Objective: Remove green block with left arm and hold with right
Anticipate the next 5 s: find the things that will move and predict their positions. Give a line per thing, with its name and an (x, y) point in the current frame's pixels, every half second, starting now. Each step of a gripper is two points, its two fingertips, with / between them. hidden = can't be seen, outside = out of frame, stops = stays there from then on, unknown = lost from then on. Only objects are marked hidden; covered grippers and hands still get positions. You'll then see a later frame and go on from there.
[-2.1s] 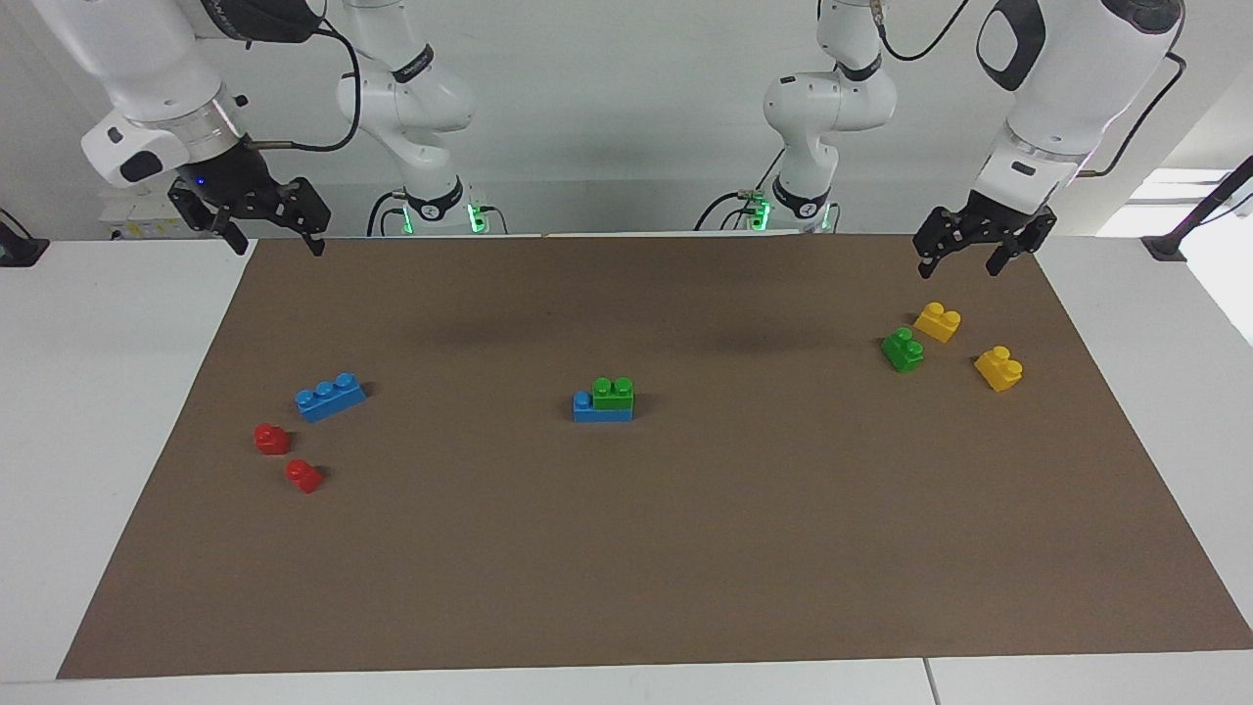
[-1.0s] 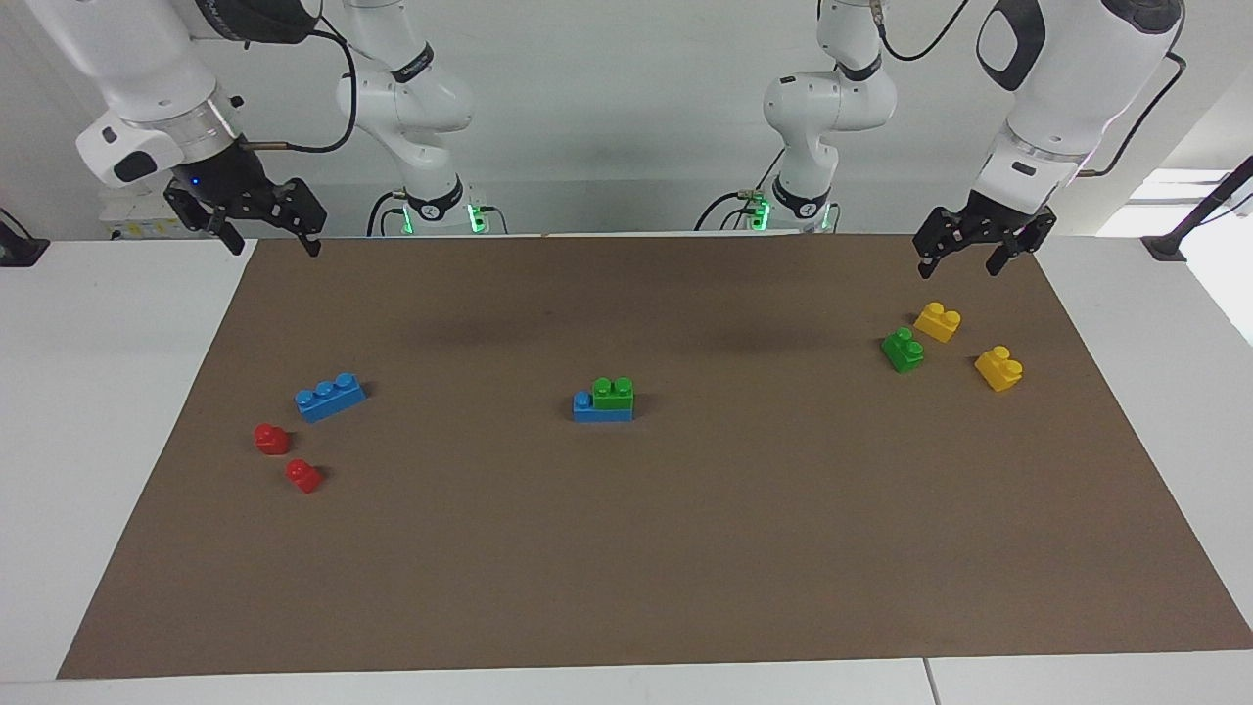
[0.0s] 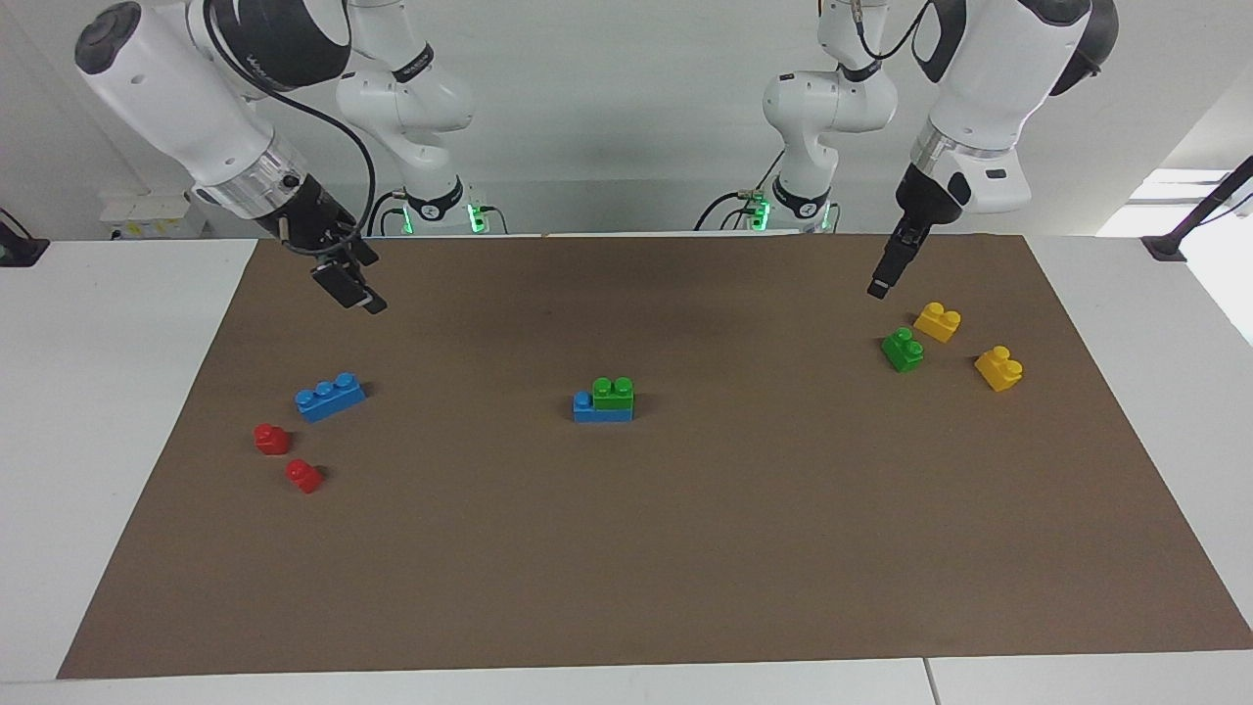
robot's left gripper: (879, 293)/(900, 255) (818, 299)/(820, 256) (762, 298)/(756, 254) (707, 329)/(699, 283) (679, 355)/(668, 309) (656, 374)/(646, 328) (639, 398)/(627, 351) (629, 403)/(617, 358) (630, 413)/(616, 370) stops
robot's right gripper: (365, 261)/(374, 304) (437, 282)/(437, 331) (487, 319)/(488, 369) (509, 338)/(508, 388) (535, 353)/(535, 401) (548, 359)/(547, 406) (561, 370)/(561, 416) (571, 385)/(569, 430) (581, 387)/(579, 432) (586, 390)/(585, 430) (587, 397)/(587, 426)

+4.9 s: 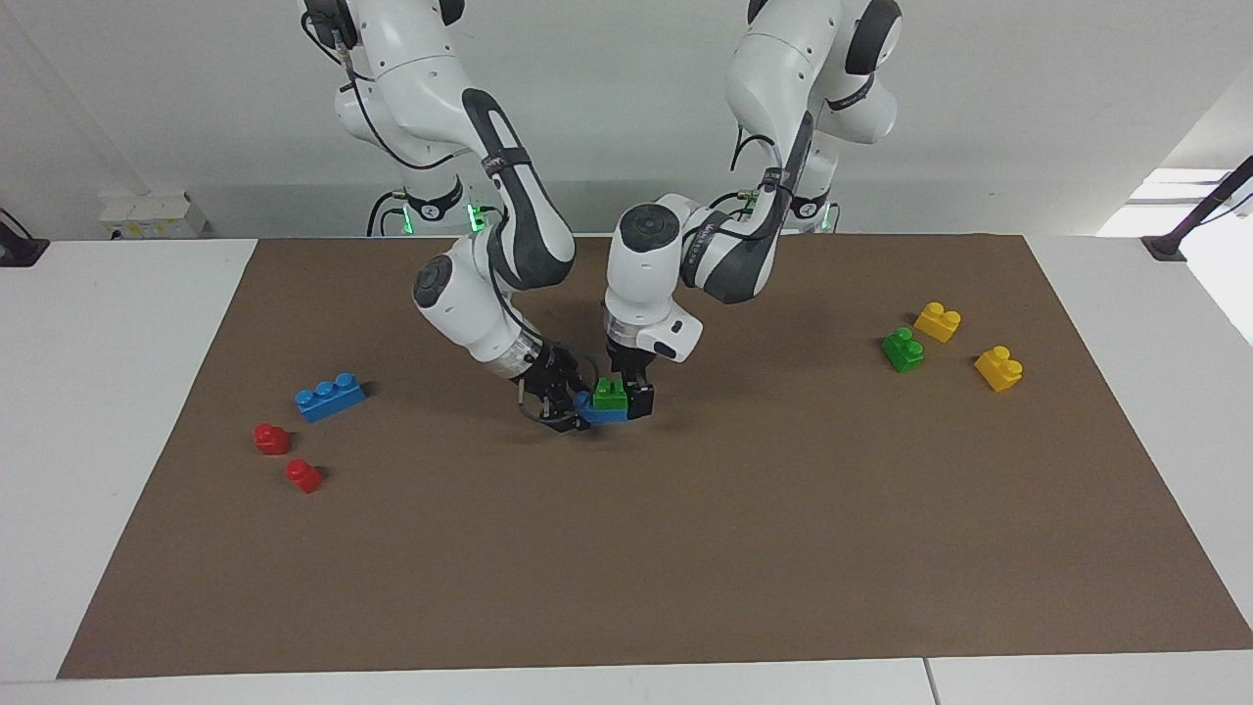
green block: (613, 394) (613, 398) (611, 403) (614, 402) (615, 401) (617, 397) (629, 383) (659, 376) (700, 382) (738, 387) (793, 396)
long blue block: (603, 407) (605, 411) (603, 417) (605, 417) (605, 417) (605, 417) (605, 417) (600, 420) (563, 425) (510, 428) (442, 428)
robot's left gripper: (634, 417)/(619, 373) (635, 418)/(618, 375) (631, 417)/(615, 375) (626, 416)/(613, 381) (625, 414)/(619, 398) (625, 413)/(619, 397) (642, 389)/(635, 373) (667, 390)/(663, 373) (708, 397)/(709, 380) (754, 405)/(760, 388) (808, 414)/(815, 398)
robot's right gripper: (587, 395)/(586, 428) (587, 406)/(587, 424) (586, 410)/(585, 426) (588, 410)/(587, 426) (589, 411)/(589, 427) (589, 411)/(589, 427) (589, 412)/(589, 427) (587, 413)/(587, 428) (552, 421)/(552, 438) (477, 425)/(477, 442) (410, 424)/(409, 440)

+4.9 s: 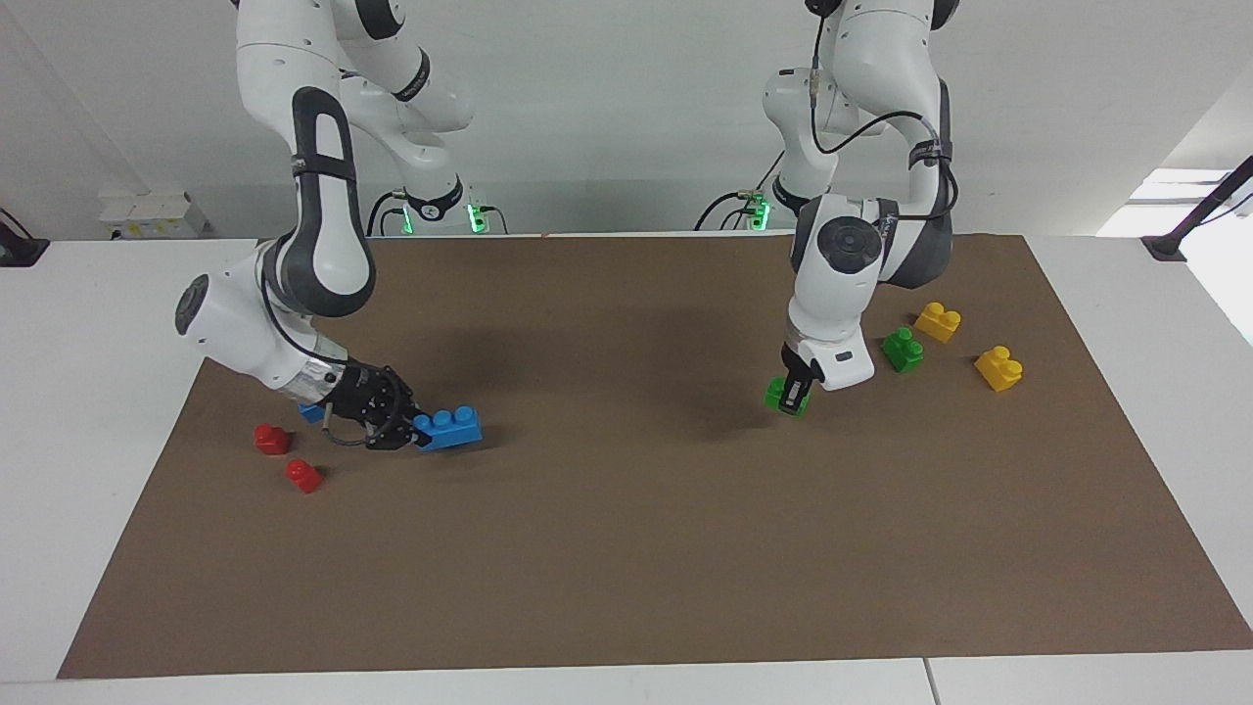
green block: (787, 396) (833, 400) (895, 408) (909, 416) (922, 424) stops
long blue block: (448, 429) (403, 425) (374, 419) stops
robot's left gripper: (801, 413)/(808, 397) (852, 417)/(861, 402) (898, 421)/(908, 408) (919, 433)/(928, 420) (928, 440)/(938, 428) (923, 443)/(939, 427) (927, 451)/(956, 421) (948, 428)/(987, 401) (958, 380)/(1013, 366) (962, 320)/(1024, 312) (957, 283)/(1020, 276)
robot's right gripper: (419, 424)/(419, 441) (383, 422)/(382, 438) (357, 416)/(356, 433) (356, 415)/(355, 432) (360, 420)/(358, 436) (361, 423)/(359, 439) (366, 416)/(364, 448) (345, 404)/(346, 446) (300, 372)/(316, 411) (285, 335)/(327, 359) (266, 281)/(330, 292)

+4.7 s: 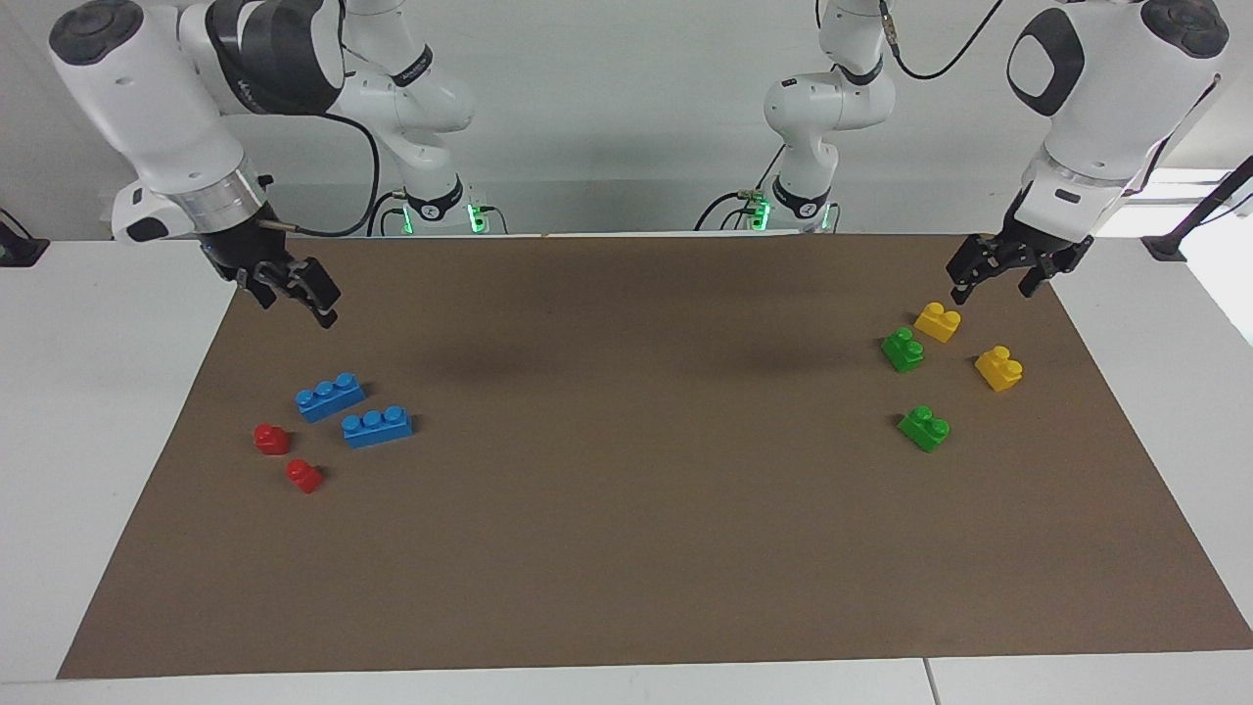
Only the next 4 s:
robot's left gripper: (963, 300)/(1026, 292) (952, 281)/(1015, 274) stops
robot's right gripper: (274, 311)/(327, 330) (262, 268)/(330, 275) (254, 271)/(327, 267) (239, 269)/(312, 267) stops

